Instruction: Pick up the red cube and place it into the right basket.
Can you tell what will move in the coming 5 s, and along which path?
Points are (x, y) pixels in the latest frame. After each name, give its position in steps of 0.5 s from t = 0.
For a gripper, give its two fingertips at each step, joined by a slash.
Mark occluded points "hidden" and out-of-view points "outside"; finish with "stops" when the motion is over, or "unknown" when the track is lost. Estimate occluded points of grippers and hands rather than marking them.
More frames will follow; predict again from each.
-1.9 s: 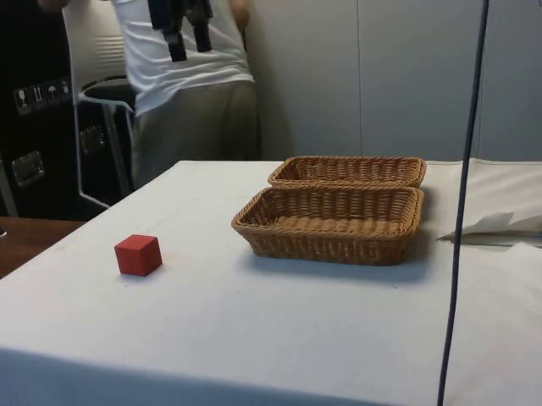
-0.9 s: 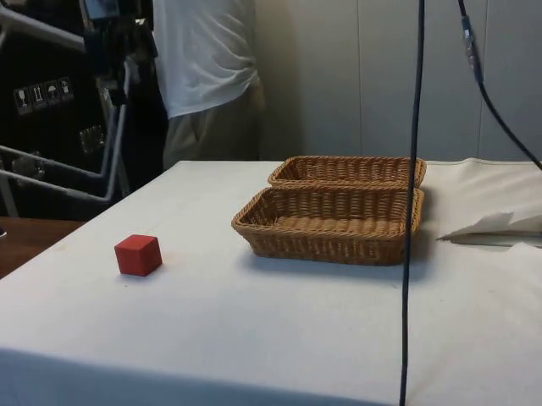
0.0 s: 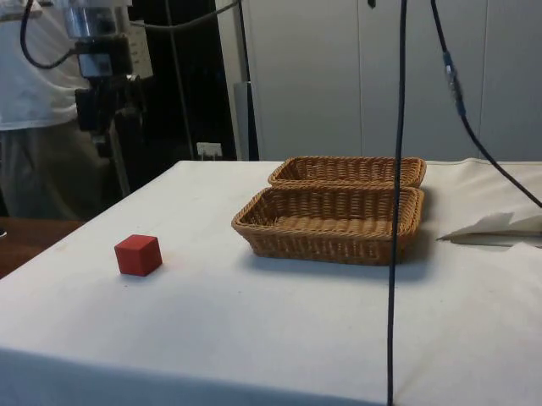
black robot gripper: (106, 156)/(139, 143) (96, 187)/(133, 172) (96, 213)/(134, 198) (95, 224)/(134, 208) (93, 232)/(133, 215) (95, 239)/(135, 221) (107, 240)/(145, 221) (111, 252)/(147, 229) (111, 258)/(146, 235) (114, 253)/(149, 230) (119, 267)/(153, 245)

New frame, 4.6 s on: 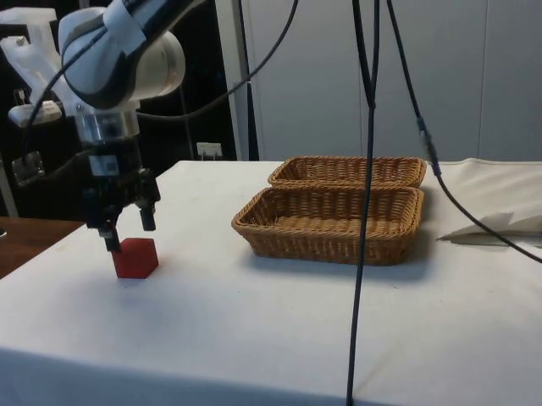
red cube: (135, 258) (135, 258) (134, 256) (135, 233) (147, 204) (172, 173) (197, 159) (221, 150) (245, 146) (267, 146) (285, 148)
black robot gripper: (114, 251)/(150, 229) (120, 271)/(154, 250) (124, 271)/(147, 251) (128, 249)/(147, 230) (140, 220)/(156, 203) (167, 188)/(180, 172) (193, 173)/(204, 158) (218, 164)/(228, 149) (243, 159)/(251, 145) (266, 160)/(273, 146) (284, 162)/(290, 148)

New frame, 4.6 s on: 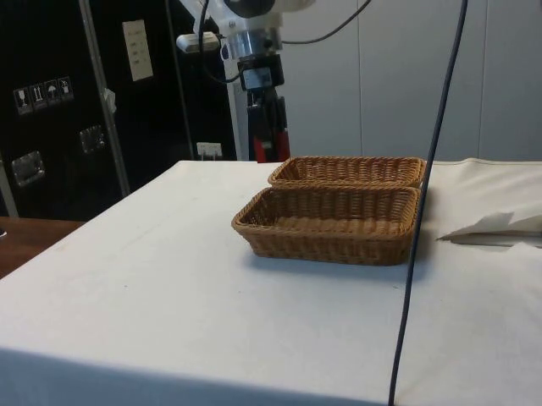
red cube: (272, 146) (288, 148) (305, 150) (321, 153) (332, 162) (341, 169) (341, 168) (342, 167) (344, 175) stops
black robot gripper: (271, 160)/(277, 146) (288, 162)/(293, 148) (305, 164)/(309, 150) (321, 166)/(326, 153) (331, 175)/(336, 162) (340, 182)/(345, 168) (341, 181)/(346, 167) (341, 180)/(346, 167) (337, 178)/(348, 161) (328, 169)/(340, 154) (307, 162)/(321, 148)

